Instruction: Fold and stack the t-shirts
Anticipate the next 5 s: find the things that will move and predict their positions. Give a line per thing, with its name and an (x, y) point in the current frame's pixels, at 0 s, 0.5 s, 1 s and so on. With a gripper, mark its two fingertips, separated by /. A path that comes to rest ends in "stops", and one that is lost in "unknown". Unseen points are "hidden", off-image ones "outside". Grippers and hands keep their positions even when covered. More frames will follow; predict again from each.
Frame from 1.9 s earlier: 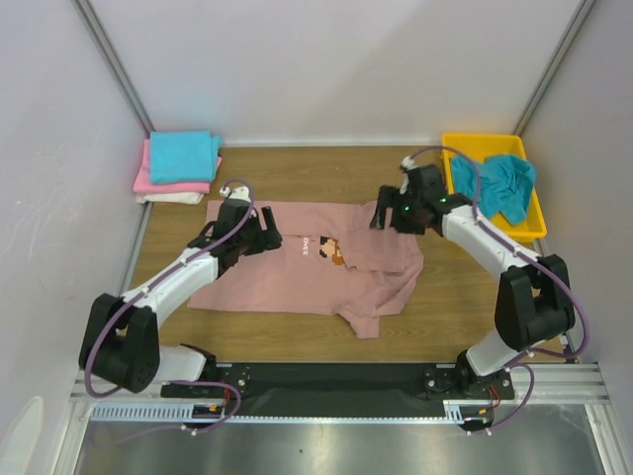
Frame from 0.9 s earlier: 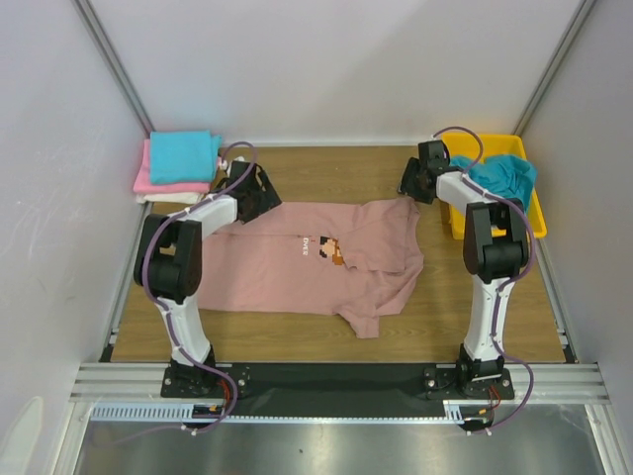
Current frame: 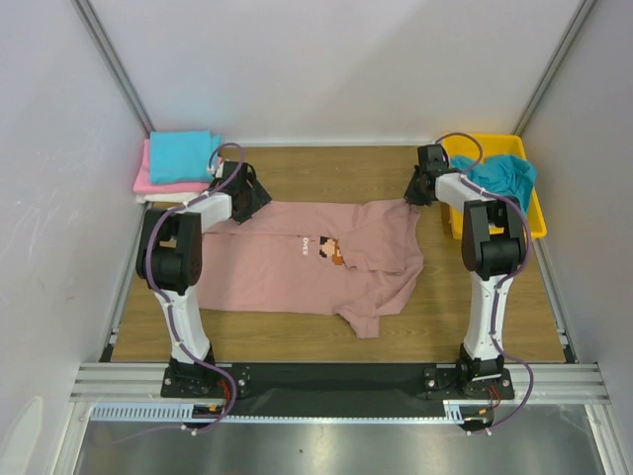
dusty pink printed t-shirt: (313, 259) (313, 258) (314, 258) (314, 258) (314, 258) (318, 257) (318, 257) (318, 257) (321, 252) (325, 236) (325, 236)
robot's left gripper: (250, 216)/(268, 202) (249, 216)/(266, 201) (243, 204)/(264, 193) (242, 197)/(263, 187) (238, 207)/(257, 194) (235, 212)/(253, 198) (238, 207)/(256, 194) (240, 206)/(258, 192) (243, 204)/(259, 188) (247, 191)/(262, 175) (235, 150)/(258, 137)
robot's right gripper: (410, 201)/(410, 201) (417, 201)/(417, 201) (403, 181)/(422, 188) (383, 188)/(402, 194) (397, 211)/(413, 216) (407, 210)/(421, 216) (403, 187)/(413, 191) (406, 200)/(412, 202) (410, 199)/(415, 201) (410, 179)/(417, 182) (395, 144)/(421, 153)

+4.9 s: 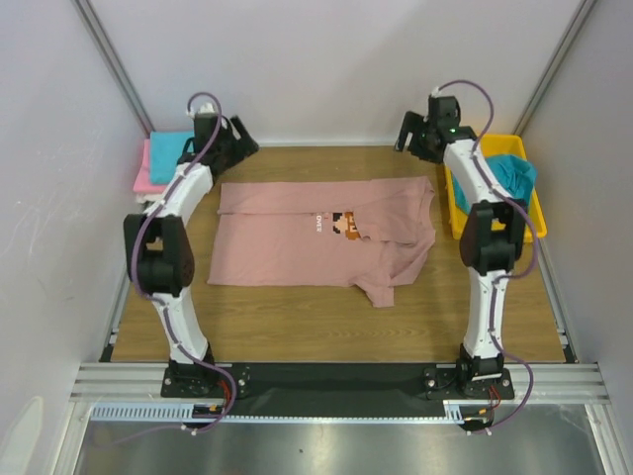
robot's left gripper: (236, 159)/(258, 145) (303, 216)/(330, 210) (369, 269)/(400, 279) (377, 285)/(398, 296) (385, 294)/(388, 295) (372, 290)/(372, 290) (369, 304)/(369, 304) (371, 299)/(371, 299) (368, 305)/(368, 305) stops
robot's right gripper: (395, 149)/(420, 157) (413, 214)/(439, 226) (440, 262)/(466, 279) (442, 266)/(467, 283) (439, 268)/(463, 285) (423, 275)/(445, 293) (409, 286)/(425, 299) (411, 285)/(422, 293) (412, 275)/(417, 279) (412, 270)/(415, 272) (420, 273)/(425, 276)

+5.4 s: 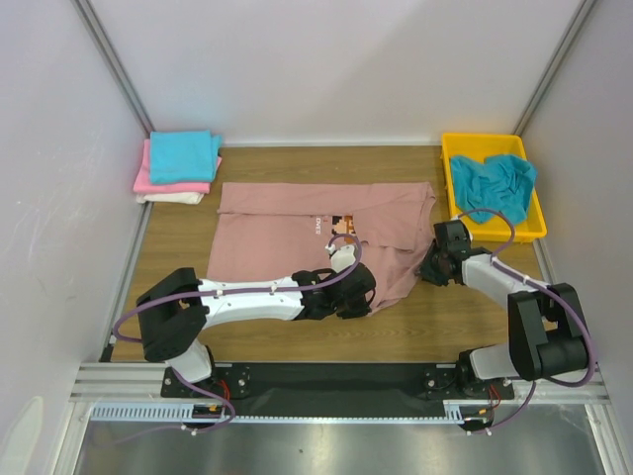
dusty pink printed t-shirt: (324, 240) (324, 240) (323, 242) (323, 244) (322, 246) (321, 250) (321, 254) (321, 254) (322, 254) (325, 256) (327, 257)
robot's left gripper: (368, 309)/(368, 309) (368, 307)/(368, 307) (363, 308)/(363, 308) (364, 310)/(364, 310) (362, 311)/(362, 311) (350, 315)/(350, 315) (326, 318)/(353, 321) (310, 260)/(336, 259) (315, 267)/(340, 265) (308, 257)/(333, 254) (239, 272)/(261, 261)
robot's right gripper: (418, 273)/(424, 277) (424, 275)/(424, 275) (432, 271)/(432, 271) (409, 271)/(409, 271) (423, 280)/(423, 280) (423, 279)/(423, 279) (427, 272)/(427, 272) (405, 288)/(405, 288) (413, 299)/(413, 299) (437, 306)/(437, 306) (434, 278)/(434, 278)

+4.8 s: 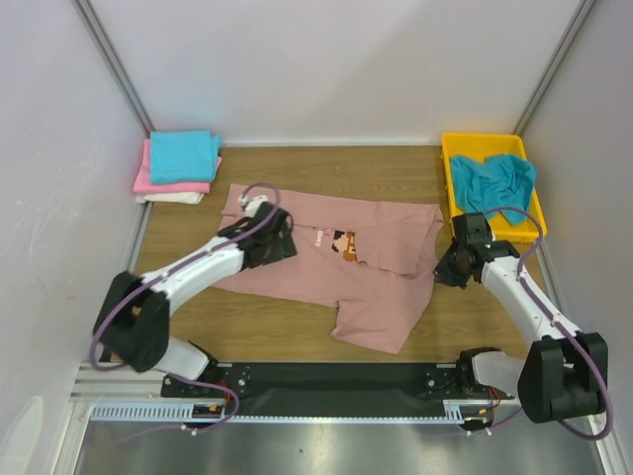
robot's left gripper: (264, 258)/(289, 251) (215, 291)/(229, 280) (212, 275)/(222, 267) (213, 284)/(218, 279) (206, 291)/(210, 287) (204, 265)/(208, 261) (207, 285)/(209, 282) (201, 277)/(204, 275) (211, 279)/(213, 277) (204, 289)/(205, 287) (197, 284)/(199, 282)
robot's right gripper: (437, 280)/(437, 280) (422, 294)/(422, 294) (420, 305)/(420, 305) (420, 305)/(420, 305) (421, 305)/(421, 305) (421, 305)/(421, 305) (421, 305)/(421, 305) (421, 305)/(421, 305) (421, 305)/(421, 305) (423, 304)/(423, 304) (432, 303)/(432, 303)

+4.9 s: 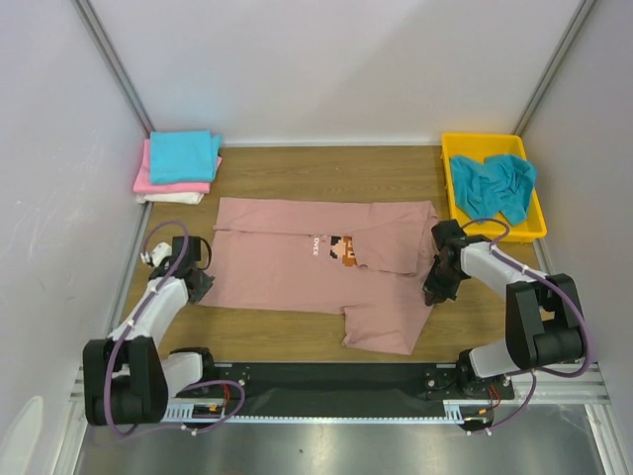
dusty pink printed t-shirt: (326, 263) (328, 264) (328, 264) (331, 259) (336, 250) (337, 244) (337, 238) stops
robot's left gripper: (200, 293)/(202, 291) (199, 239)/(202, 236) (227, 215)/(231, 213) (236, 210)/(239, 208) (243, 205)/(246, 204) (249, 188)/(251, 186) (247, 169)/(252, 166) (239, 196)/(259, 186) (316, 249)/(337, 248) (363, 279)/(382, 282) (371, 276)/(391, 278)
robot's right gripper: (429, 302)/(429, 302) (432, 242)/(432, 242) (415, 236)/(415, 236) (412, 222)/(412, 222) (413, 209)/(413, 209) (414, 199)/(414, 199) (414, 180)/(415, 180) (419, 207)/(445, 222) (411, 262)/(432, 277) (404, 275)/(421, 285) (404, 285)/(416, 293)

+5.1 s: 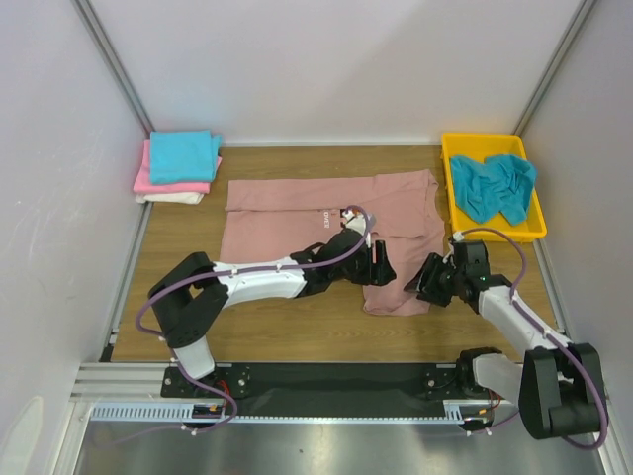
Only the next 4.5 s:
robot's left gripper: (376, 273)/(395, 275) (382, 280)/(400, 282) (366, 301)/(382, 303) (365, 309)/(379, 311) (343, 267)/(368, 268) (236, 282)/(260, 263) (209, 292)/(230, 268) (209, 289)/(223, 273) (207, 281)/(217, 269) (208, 279)/(217, 268)
robot's right gripper: (405, 288)/(417, 295) (411, 315)/(417, 320) (414, 299)/(420, 304) (421, 301)/(427, 305) (419, 282)/(440, 296) (415, 301)/(435, 314) (408, 314)/(427, 326) (406, 323)/(424, 336) stops

